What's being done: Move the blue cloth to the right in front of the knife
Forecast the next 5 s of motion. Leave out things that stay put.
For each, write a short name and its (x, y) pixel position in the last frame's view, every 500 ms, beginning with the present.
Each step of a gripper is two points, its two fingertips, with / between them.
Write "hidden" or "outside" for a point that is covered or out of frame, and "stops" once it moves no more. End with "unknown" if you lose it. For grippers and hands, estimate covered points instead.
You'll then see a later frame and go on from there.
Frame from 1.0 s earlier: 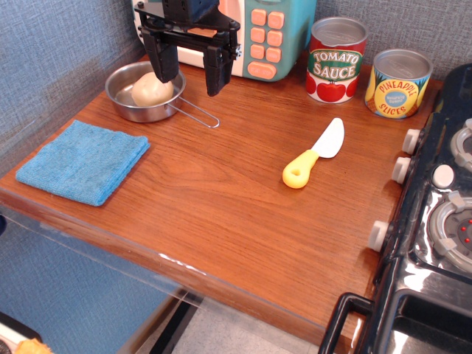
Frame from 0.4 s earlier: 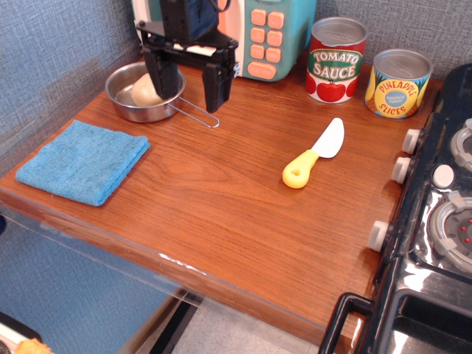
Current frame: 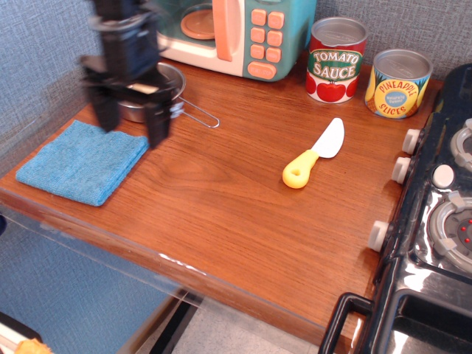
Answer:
blue cloth: (84, 161) (84, 161) (84, 161) (84, 161) (84, 161) (88, 164) (108, 175) (168, 198) (195, 221) (220, 228) (240, 229)
black robot gripper: (108, 131)/(156, 147) (51, 153)/(94, 167) (44, 153)/(83, 165) (55, 158)/(93, 171) (58, 161)/(96, 174) (62, 164)/(102, 178) (83, 173)/(123, 188) (142, 192)/(184, 209) (171, 216)/(222, 234) (203, 228)/(256, 244) (224, 204)/(280, 220)

